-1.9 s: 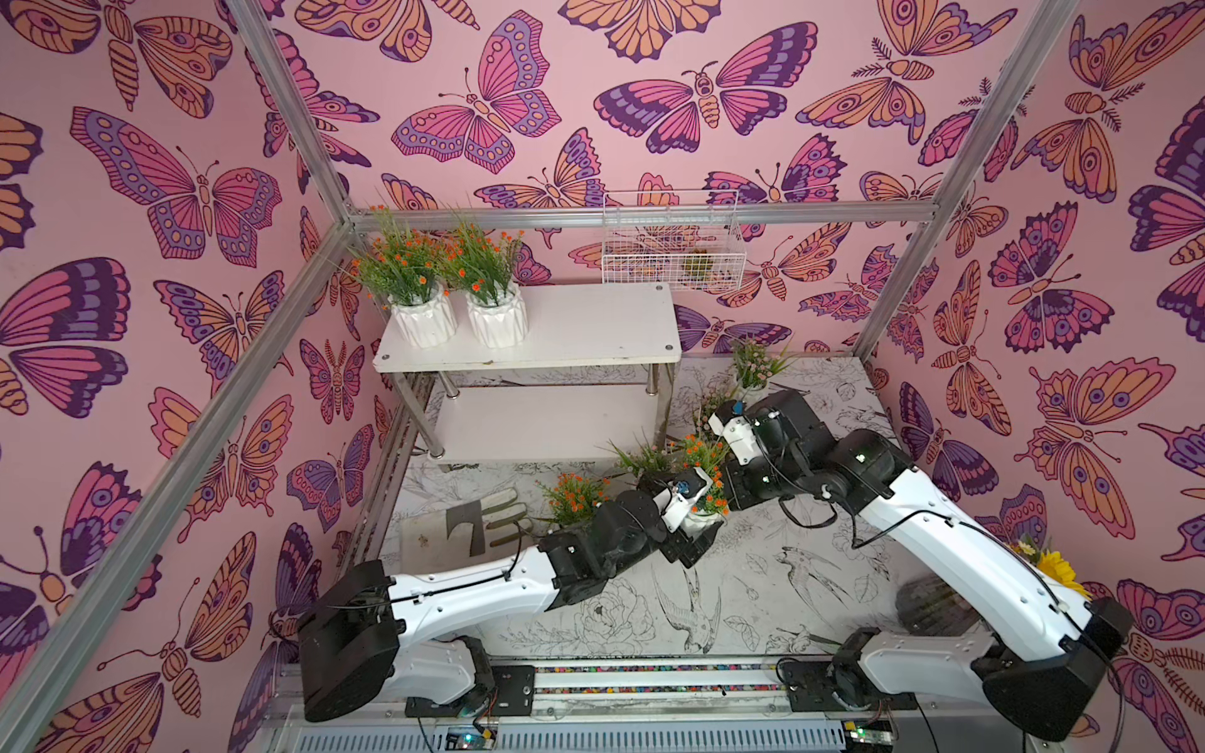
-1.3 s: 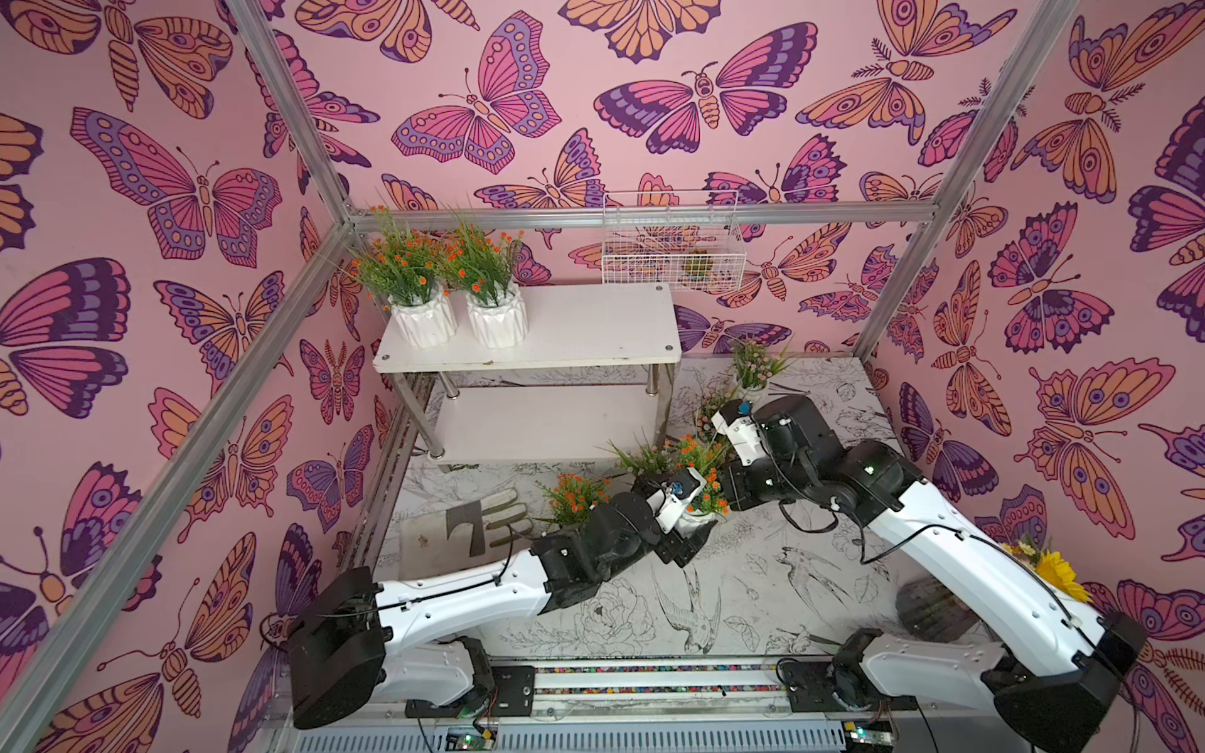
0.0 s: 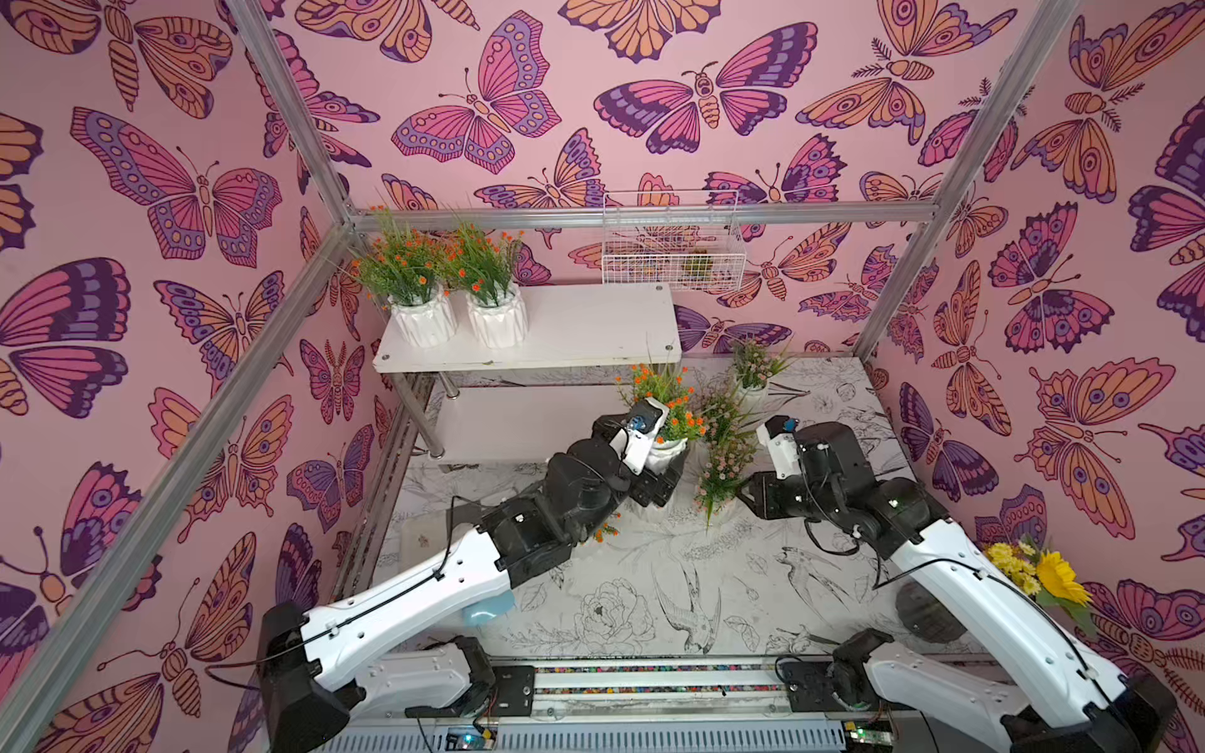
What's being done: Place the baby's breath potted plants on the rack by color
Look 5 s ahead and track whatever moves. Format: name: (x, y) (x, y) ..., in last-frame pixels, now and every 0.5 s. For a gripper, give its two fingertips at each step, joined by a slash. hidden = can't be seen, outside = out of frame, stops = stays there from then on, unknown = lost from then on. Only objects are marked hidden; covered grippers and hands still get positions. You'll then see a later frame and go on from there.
orange flower plant in white pot: (663, 418) (636, 347) (613, 298) (586, 283) (569, 280) (561, 280) (563, 281) (569, 286) stops
robot's left gripper: (637, 416)/(686, 450) (616, 354)/(669, 380) (596, 314)/(650, 327) (563, 304)/(617, 306) (550, 304)/(602, 301) (540, 303)/(591, 296) (543, 299)/(598, 291) (551, 309)/(609, 306) (558, 332)/(618, 334) (530, 397)/(591, 403) (513, 444)/(571, 446)
robot's right gripper: (735, 490)/(747, 490) (731, 496)/(743, 496) (733, 503)/(744, 502) (737, 503)/(748, 503) (737, 508)/(749, 508) (737, 509)/(749, 509) (730, 505)/(741, 505) (727, 501)/(738, 501) (717, 499)/(728, 498) (661, 536)/(672, 532) (620, 533)/(629, 531)

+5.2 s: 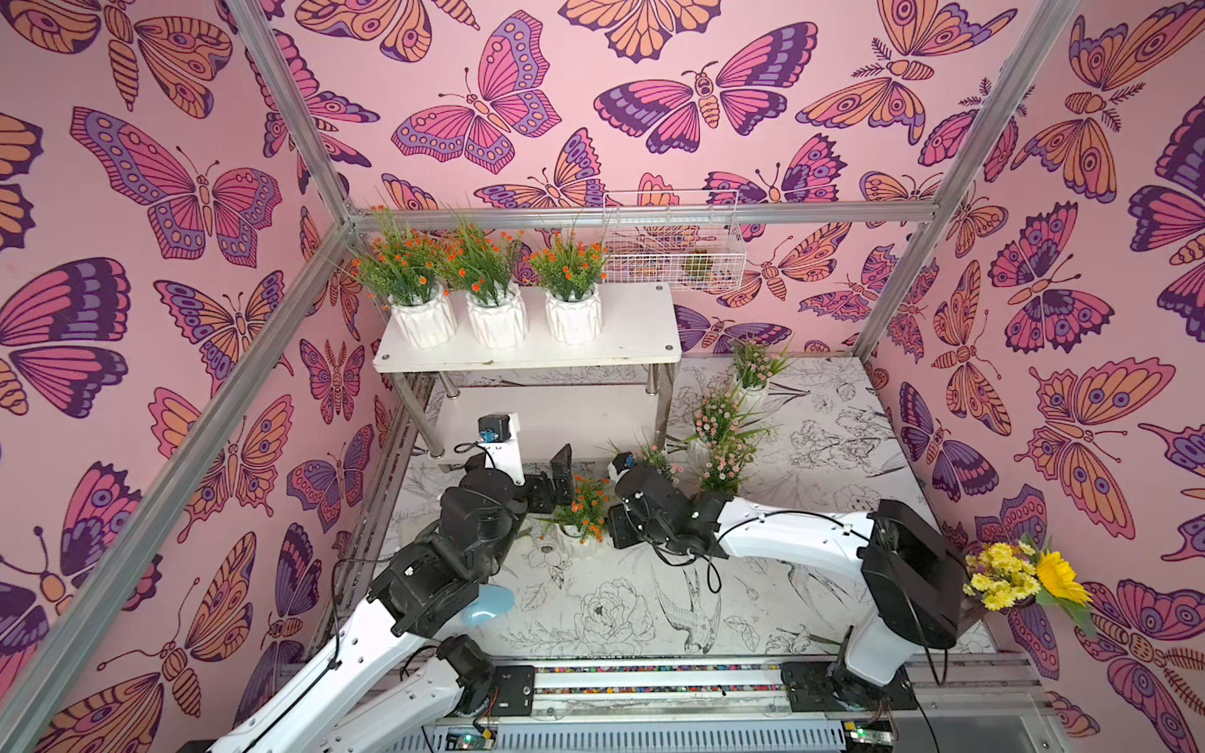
orange flower plant in white pot: (580, 508) (580, 508) (579, 508) (576, 508) (583, 508) (616, 516) (665, 501) (712, 478) stops
robot's left gripper: (510, 446)/(568, 447) (504, 449)/(563, 450) (505, 449)/(564, 450) (505, 449)/(564, 450) (507, 451)/(565, 452) (521, 457)/(577, 460) (560, 465)/(612, 480) (611, 474)/(655, 507) (660, 487)/(696, 534) (678, 482)/(715, 528) (681, 476)/(719, 520)
robot's right gripper: (604, 523)/(613, 520) (591, 513)/(597, 511) (593, 513)/(598, 511) (589, 509)/(594, 508) (597, 510)/(600, 509) (635, 516)/(637, 515) (682, 506)/(685, 505) (726, 484)/(729, 484) (720, 483)/(723, 482) (714, 482)/(717, 482) (711, 482)/(713, 481)

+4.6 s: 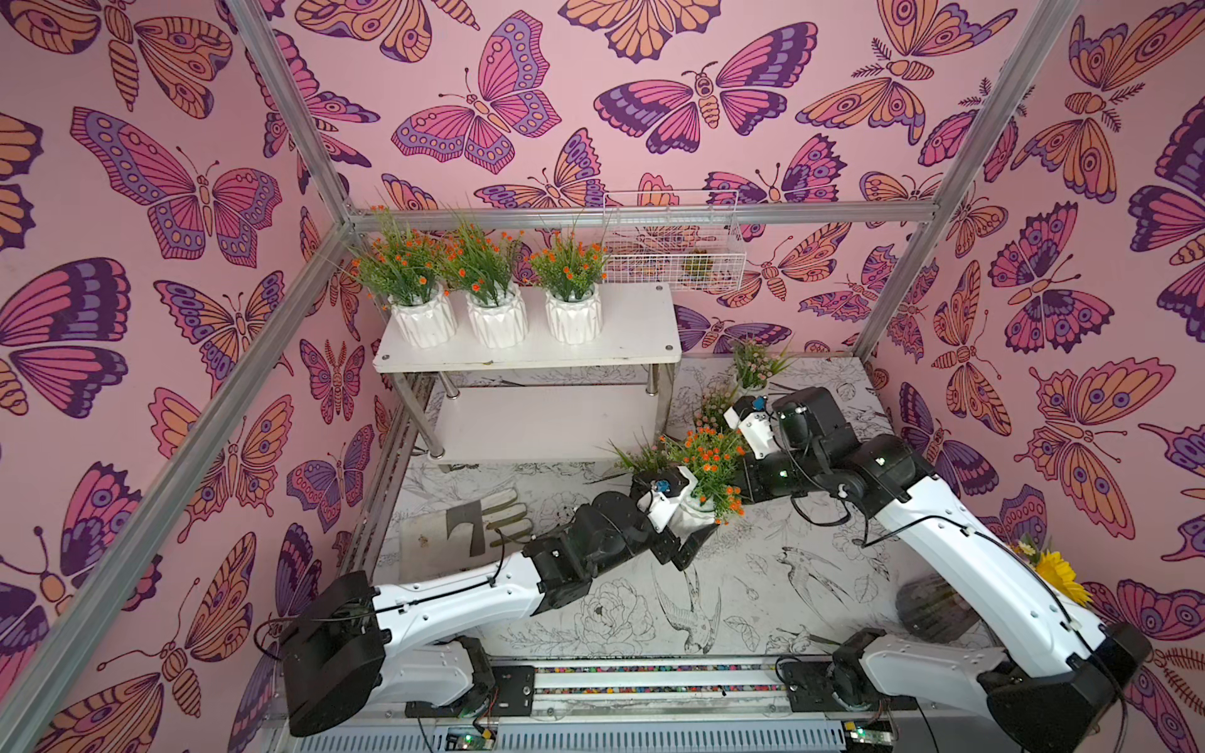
orange flower plant in white pot: (710, 476) (710, 476) (710, 476) (708, 459) (705, 417) (703, 349) (698, 298) (683, 283) (666, 270) (643, 265) (630, 262)
robot's left gripper: (680, 480)/(718, 525) (682, 477)/(718, 519) (679, 476)/(717, 517) (672, 477)/(710, 518) (665, 427)/(710, 464) (666, 361)/(715, 390) (661, 317)/(712, 338) (648, 302)/(700, 316) (628, 296)/(681, 302) (610, 295)/(663, 296) (596, 292)/(648, 290)
robot's right gripper: (713, 483)/(716, 482) (711, 481)/(713, 481) (709, 477)/(713, 476) (732, 460)/(739, 460) (748, 479)/(755, 480) (748, 492)/(755, 493) (750, 494)/(757, 495) stops

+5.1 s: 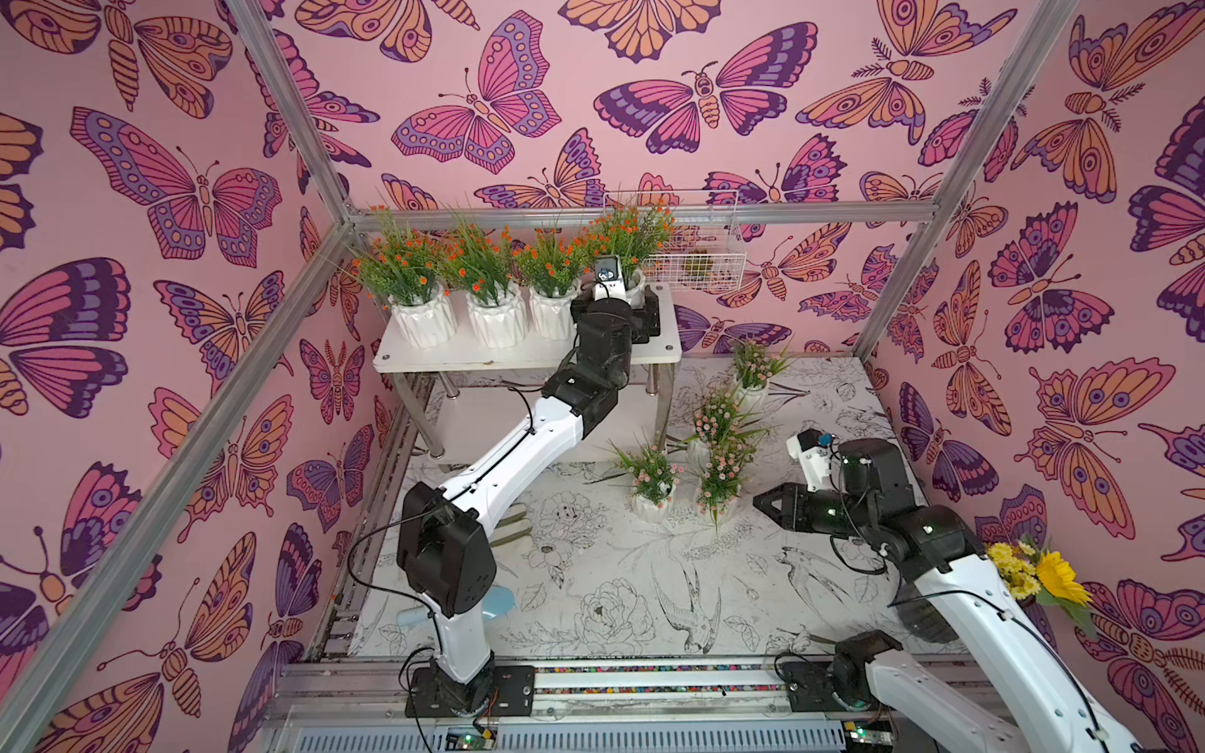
robot's left gripper: (598, 292)/(649, 290) (600, 293)/(654, 291) (607, 305)/(662, 305) (599, 308)/(657, 310) (587, 328)/(647, 332) (579, 380)/(638, 390) (600, 441)/(651, 461) (624, 481)/(670, 510) stops
robot's right gripper: (754, 501)/(761, 502) (754, 501)/(761, 502) (754, 499)/(761, 500) (754, 499)/(761, 501) (751, 496)/(759, 497) (759, 495)/(767, 497) (761, 504)/(770, 506) (748, 497)/(756, 499) (742, 485)/(750, 487) (731, 485)/(740, 487) (733, 484)/(737, 485)

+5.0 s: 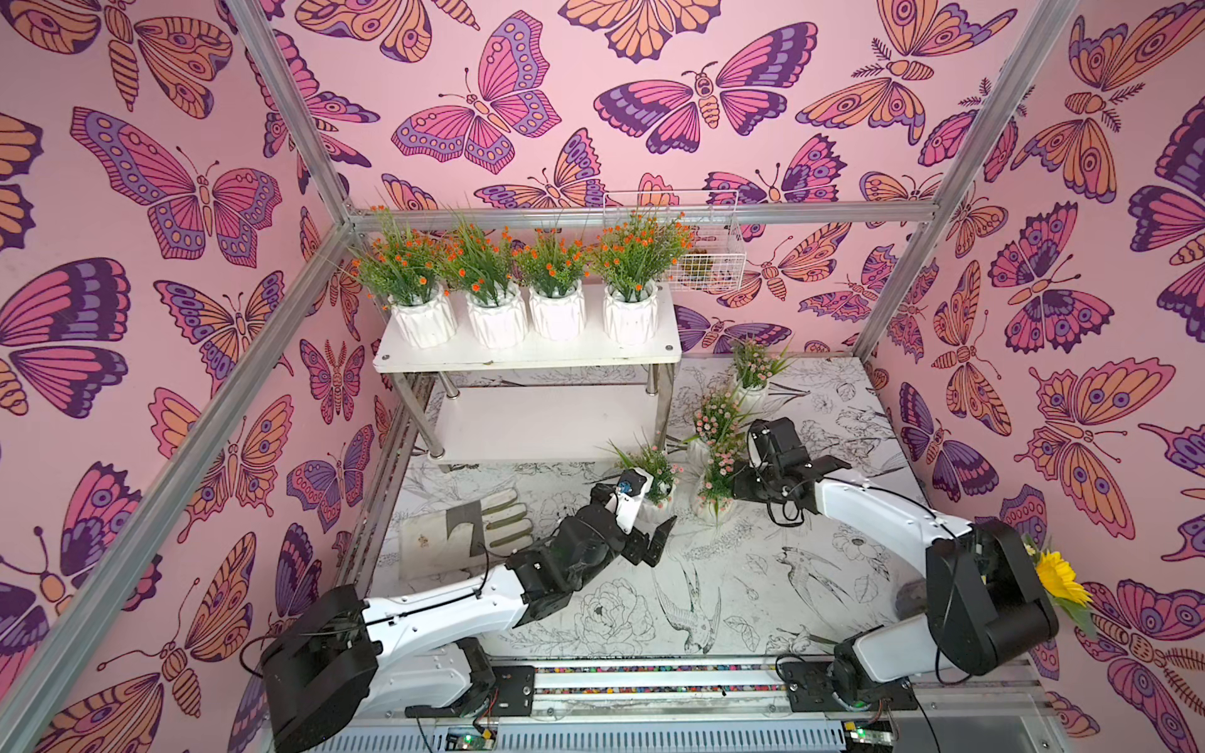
pink flower plant in white pot: (716, 484) (723, 489) (726, 497) (704, 513) (687, 526) (677, 522) (667, 515) (629, 479) (567, 448) (525, 426) (491, 410)
robot's left gripper: (631, 487)/(674, 518) (627, 497)/(670, 529) (636, 506)/(677, 543) (658, 520)/(695, 565) (667, 514)/(705, 558) (666, 512)/(703, 551) (649, 506)/(689, 540) (612, 479)/(656, 505) (548, 454)/(593, 462) (510, 438)/(553, 436) (479, 427)/(521, 417)
robot's right gripper: (733, 484)/(737, 485) (741, 492)/(743, 492) (742, 495)/(745, 495) (716, 509)/(719, 509) (700, 520)/(703, 519) (693, 521)/(695, 520) (691, 507)/(700, 505) (735, 485)/(747, 483) (736, 487)/(748, 486) (740, 496)/(752, 494) (743, 498)/(756, 496)

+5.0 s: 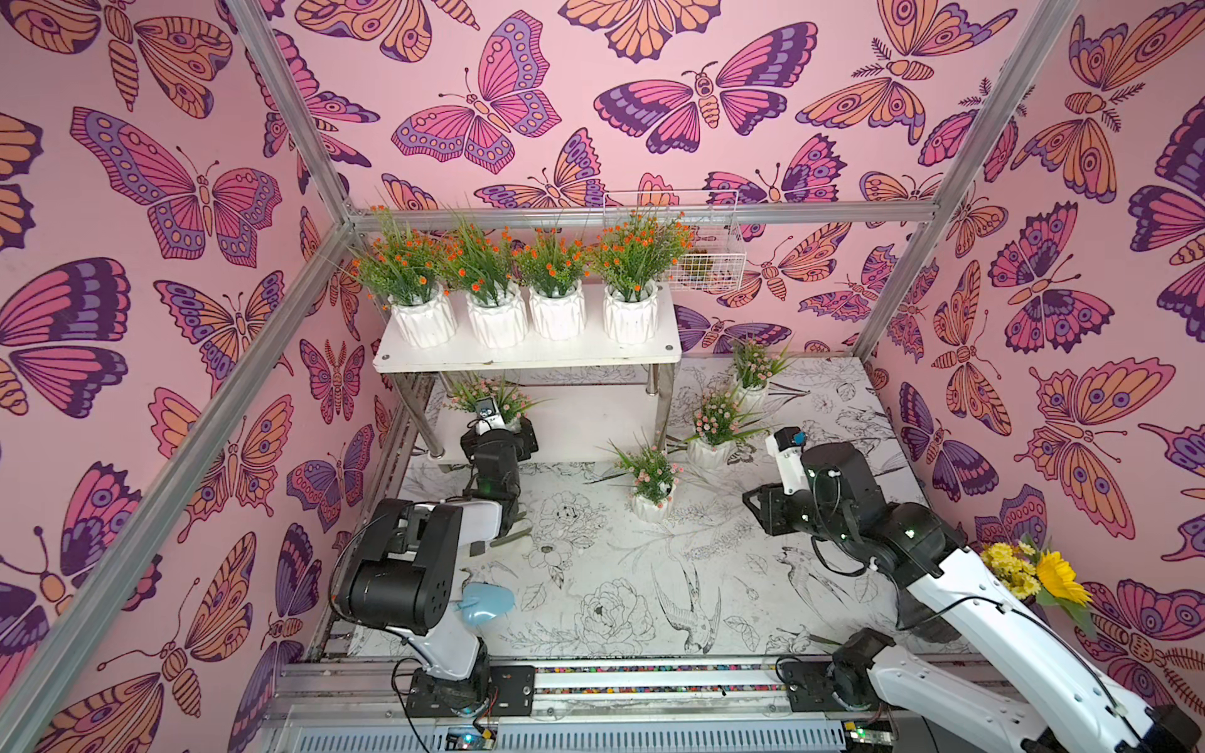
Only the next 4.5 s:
pink flower plant in white pot: (491, 410) (480, 405) (480, 405) (478, 405) (476, 405) (466, 403) (456, 403) stops
robot's left gripper: (479, 427)/(521, 417) (464, 420)/(505, 406) (462, 423)/(503, 408) (462, 422)/(505, 406) (462, 415)/(500, 401) (457, 409)/(493, 395) (443, 409)/(479, 393) (443, 411)/(484, 393) (443, 411)/(487, 393) (439, 433)/(486, 414)

